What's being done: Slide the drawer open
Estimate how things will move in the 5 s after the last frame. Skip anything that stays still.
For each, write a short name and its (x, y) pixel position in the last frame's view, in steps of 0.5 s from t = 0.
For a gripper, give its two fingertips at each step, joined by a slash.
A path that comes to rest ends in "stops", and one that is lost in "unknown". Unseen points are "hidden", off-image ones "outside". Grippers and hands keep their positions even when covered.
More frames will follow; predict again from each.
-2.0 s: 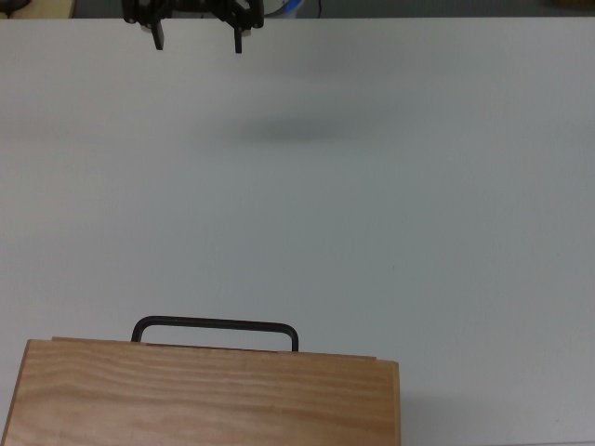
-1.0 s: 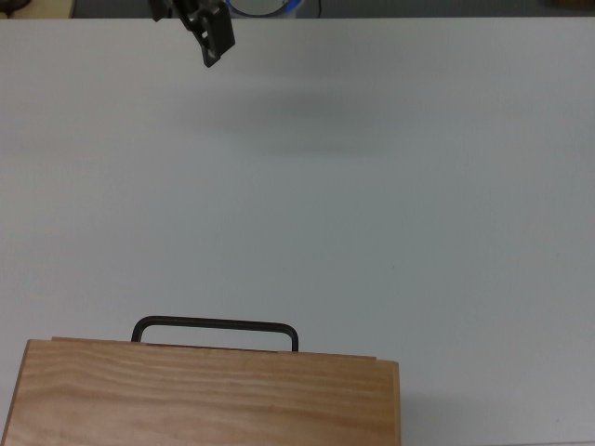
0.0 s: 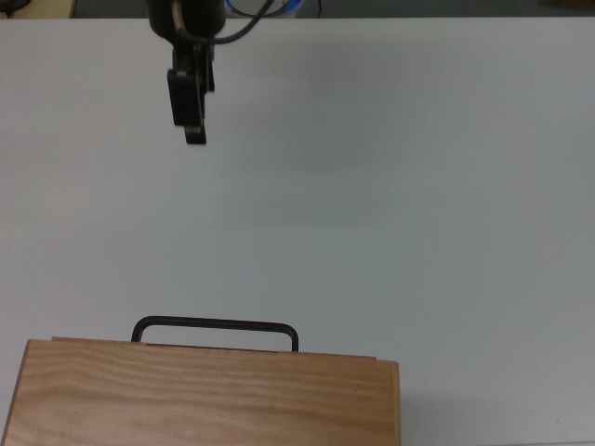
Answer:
wooden drawer with black handle: (206, 439) (206, 439) (206, 439) (206, 439) (206, 439) (206, 439) (209, 428) (214, 401) (222, 370) (227, 346) (231, 324)
gripper: (206, 90)/(196, 137) (215, 201)/(201, 238) (210, 252)/(188, 272) (212, 298)/(192, 310) (213, 324)/(201, 333) (213, 336)/(210, 339) (216, 329)/(213, 332) (222, 297)/(219, 301) (231, 262)/(229, 267) (239, 242)/(237, 247) (247, 220)/(245, 226)

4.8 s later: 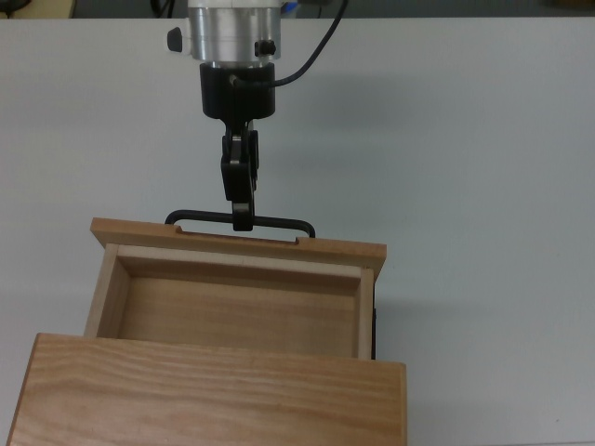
wooden drawer with black handle: (230, 334) (234, 308) (239, 278) (244, 252) (246, 243) stops
gripper: (245, 226)/(243, 232) (251, 202)/(250, 208) (253, 167)/(252, 174) (252, 130)/(251, 138) (251, 119)/(250, 125) (247, 59)/(245, 85) (227, 6)/(260, 50) (213, 18)/(275, 43) (199, 33)/(268, 43) (200, 32)/(269, 39) (202, 47)/(270, 53)

